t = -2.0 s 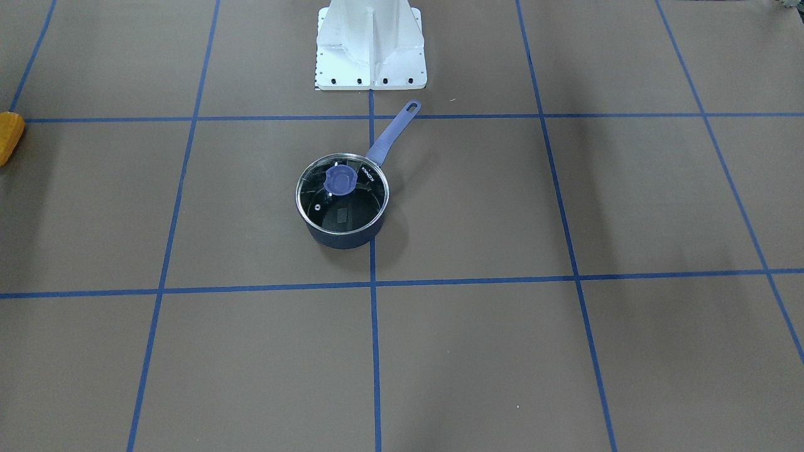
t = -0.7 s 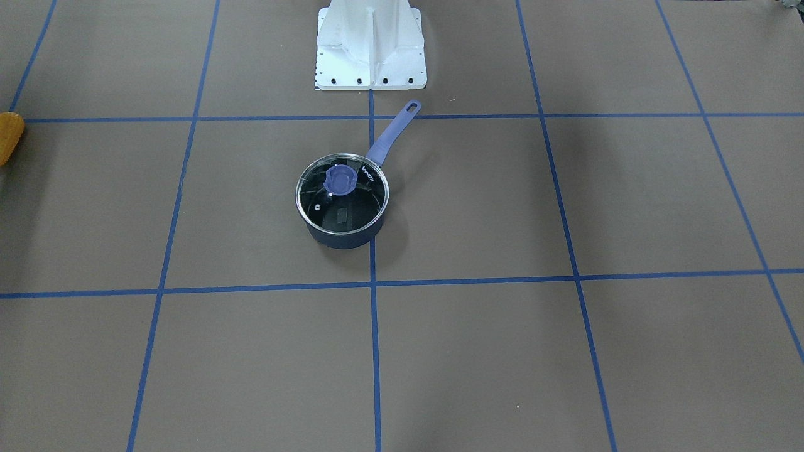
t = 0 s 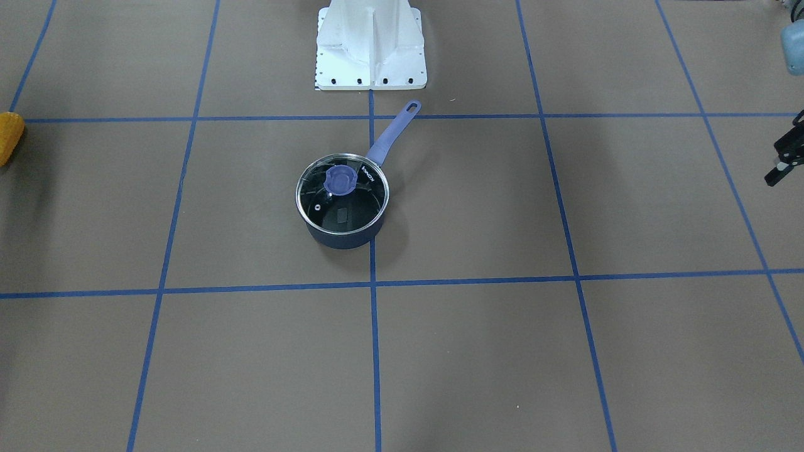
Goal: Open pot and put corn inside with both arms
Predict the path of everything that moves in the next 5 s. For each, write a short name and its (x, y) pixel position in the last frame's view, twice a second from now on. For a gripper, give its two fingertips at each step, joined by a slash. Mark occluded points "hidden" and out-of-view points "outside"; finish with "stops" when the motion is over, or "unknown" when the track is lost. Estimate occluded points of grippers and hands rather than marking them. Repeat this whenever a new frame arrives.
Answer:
glass lid with blue knob: (342, 192) (342, 192) (342, 192) (342, 192) (342, 192) (342, 192) (342, 192) (341, 192) (340, 192) (407, 187) (480, 181)
robot's left gripper: outside/(769, 186) (680, 212)/(629, 196) (535, 186)/(483, 178) (419, 172)/(366, 170) (382, 180)/(332, 180) (370, 184)/(321, 183) (365, 182)/(318, 182) (356, 185)/(325, 184) (354, 184)/(323, 182) (365, 170)/(333, 166) (465, 168)/(432, 160)

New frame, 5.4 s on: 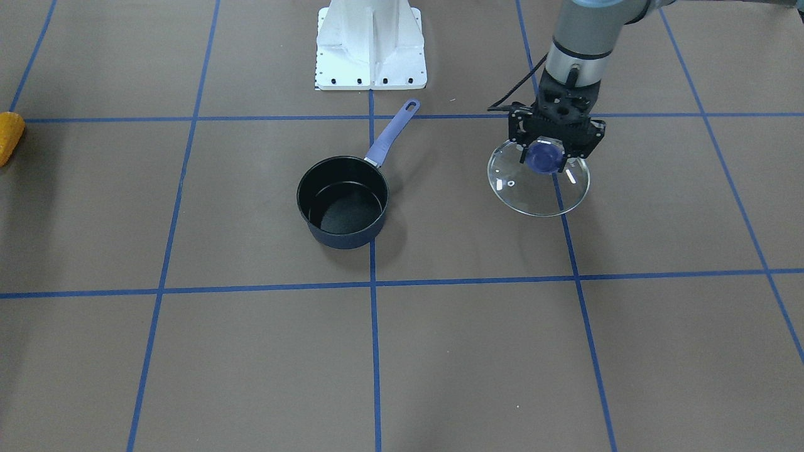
glass lid with blue knob: (539, 176) (600, 161) (634, 160) (640, 165) (637, 169) stops
robot's left gripper: (555, 170)/(522, 161) (622, 156)/(592, 146) (658, 155)/(631, 144) (657, 164)/(632, 152) (654, 168)/(629, 155) (671, 172)/(631, 153) (774, 186)/(724, 166) outside outside stops
robot's right gripper: outside outside outside outside outside outside outside outside outside outside (8, 151)/outside

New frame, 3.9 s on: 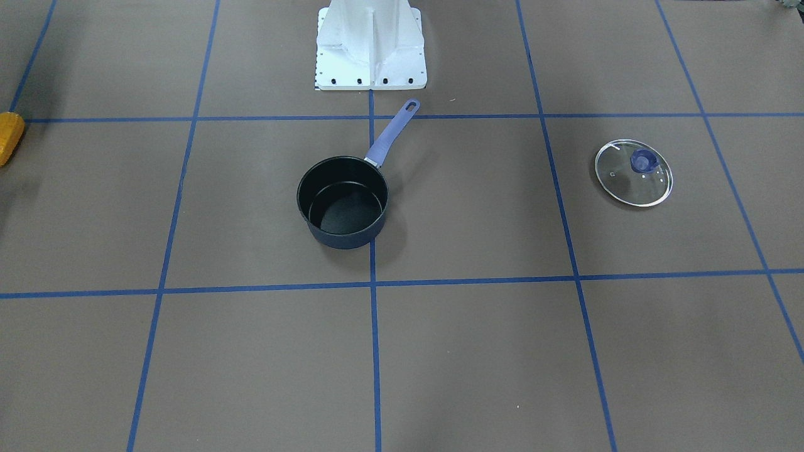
yellow corn cob: (6, 138) (6, 138) (6, 138) (9, 139) (19, 143) (40, 150) (126, 169) (213, 188) (266, 192) (317, 195) (346, 201)
robot's right gripper: outside outside (3, 150)/outside (23, 151)/outside (25, 151)/(5, 152) (45, 165)/(26, 167) (93, 205)/(71, 207) (223, 210)/(199, 209) (335, 203)/(312, 200) (349, 209)/(327, 206) (363, 217)/(326, 213)

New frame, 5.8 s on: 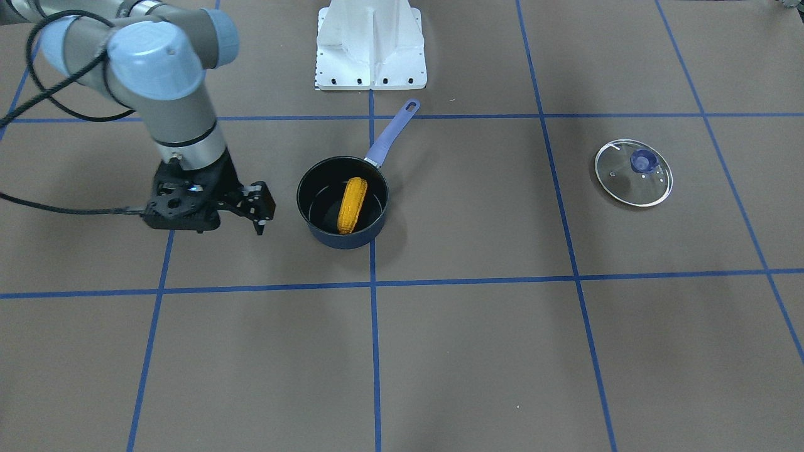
robot's right gripper: (254, 236)/(199, 234) (72, 260)/(3, 270) outside outside outside stops

